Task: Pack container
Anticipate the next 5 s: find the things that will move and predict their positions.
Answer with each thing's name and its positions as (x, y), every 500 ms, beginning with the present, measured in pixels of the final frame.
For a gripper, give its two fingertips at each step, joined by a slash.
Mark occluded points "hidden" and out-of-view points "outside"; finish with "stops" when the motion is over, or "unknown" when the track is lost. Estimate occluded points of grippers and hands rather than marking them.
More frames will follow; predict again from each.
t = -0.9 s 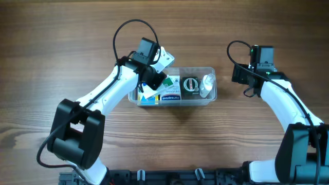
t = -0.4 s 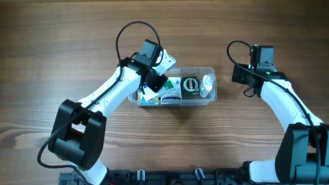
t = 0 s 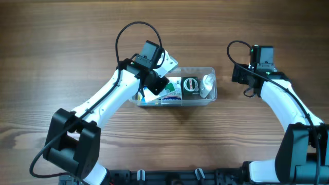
left gripper: (153, 86)/(158, 90) (153, 85)/(159, 88) (152, 86)/(159, 87) (152, 86)/(159, 86) (153, 88)/(159, 88) (153, 89)/(160, 90) (116, 69)/(144, 71) (72, 45)/(107, 48) (64, 40)/(98, 44) stops
right gripper: (237, 75)/(268, 78) (237, 75)/(268, 78) (237, 75)/(268, 78) (237, 75)/(268, 78) (237, 75)/(268, 78) (237, 75)/(268, 78) (237, 75)/(268, 78) (237, 75)/(268, 78) (237, 75)/(269, 78) (254, 66)/(286, 72) (297, 78)/(323, 88)

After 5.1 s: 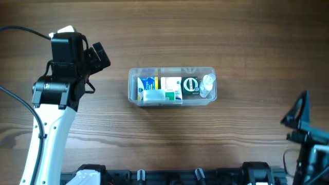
left gripper: (64, 40)/(98, 44) (64, 40)/(98, 44) (64, 40)/(98, 44) (63, 41)/(97, 44) (62, 41)/(96, 44) (54, 47)/(89, 49) (61, 105)/(94, 98) (76, 96)/(102, 92) (83, 99)/(111, 96) stops
right gripper: (306, 91)/(328, 100) (281, 106)/(319, 118) (235, 91)/(268, 87) (233, 93)/(265, 88) (230, 94)/(262, 90) (228, 96)/(259, 91) stops

